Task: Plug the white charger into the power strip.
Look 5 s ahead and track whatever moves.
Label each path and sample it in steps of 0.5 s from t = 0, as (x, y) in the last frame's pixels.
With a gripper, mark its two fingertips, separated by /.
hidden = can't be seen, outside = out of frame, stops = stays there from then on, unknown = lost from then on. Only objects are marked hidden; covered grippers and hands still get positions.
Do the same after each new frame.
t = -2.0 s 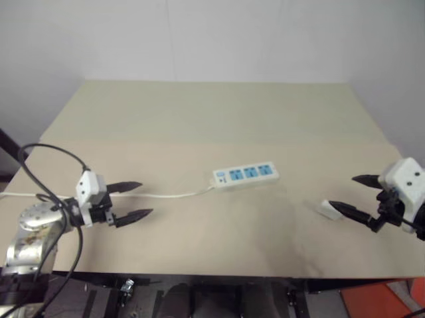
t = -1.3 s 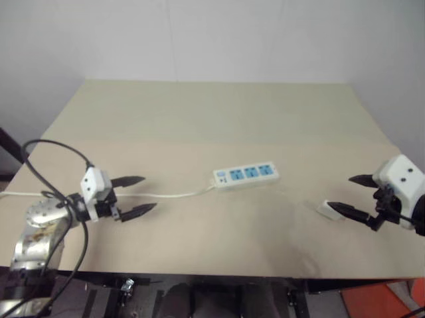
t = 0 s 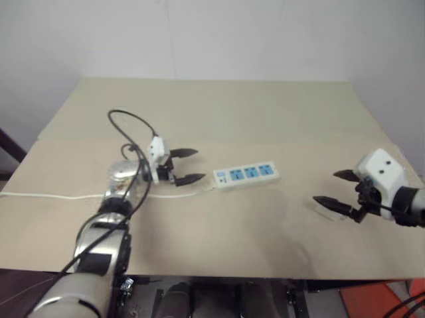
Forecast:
white power strip with blue sockets: (246, 176) (246, 176) (247, 176) (230, 179) (227, 182) (226, 183) (227, 183) stops
left gripper: (199, 151)/(206, 174) (203, 166)/(208, 180) (208, 180)/(210, 186) (191, 185)/(194, 192) (185, 176)/(189, 197) (193, 174)/(199, 197) (199, 175)/(205, 197) (202, 176)/(207, 195) stops
right gripper: (333, 174)/(312, 197) (317, 177)/(298, 201) (301, 180)/(284, 204) (292, 183)/(276, 208) (289, 181)/(273, 205) (290, 181)/(273, 205) (293, 182)/(276, 206) (299, 180)/(283, 204) (311, 180)/(298, 205) (324, 191)/(313, 213) (325, 196)/(313, 214)

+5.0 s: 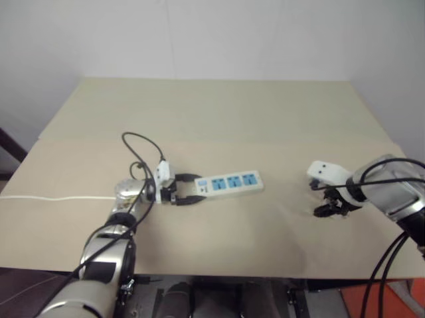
white power strip with blue sockets: (229, 185) (228, 186) (230, 195) (230, 198) (230, 200) stops
white charger: (330, 211) (333, 208) (244, 171) (230, 179) (221, 185) (221, 185) (220, 186) (219, 187) (220, 188) (220, 191) (219, 192)
left gripper: (203, 177)/(207, 197) (202, 178)/(205, 199) (203, 184)/(205, 205) (204, 185)/(205, 207) (204, 187)/(205, 209) stops
right gripper: (325, 196)/(313, 214) (323, 201)/(315, 209) (238, 160)/(234, 170) (224, 168)/(221, 178) (216, 175)/(213, 185) (216, 175)/(213, 185) (215, 176)/(212, 186) (215, 177)/(211, 187) (215, 178)/(212, 188) (215, 180)/(212, 190) (214, 181)/(212, 192)

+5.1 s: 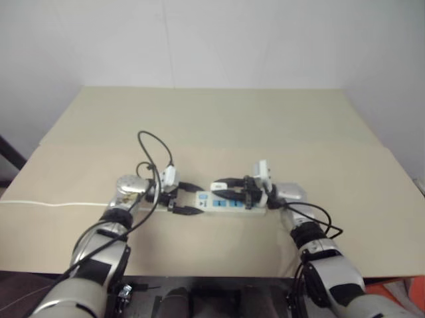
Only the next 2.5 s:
left gripper: (205, 190)/(205, 212) (204, 191)/(204, 213) (204, 191)/(203, 214) (194, 190)/(193, 216) (148, 185)/(151, 212) (143, 193)/(146, 221)
right gripper: (214, 182)/(212, 192) (214, 183)/(212, 195) (216, 182)/(213, 200) (231, 182)/(228, 206) (280, 189)/(277, 215) (308, 180)/(302, 209)

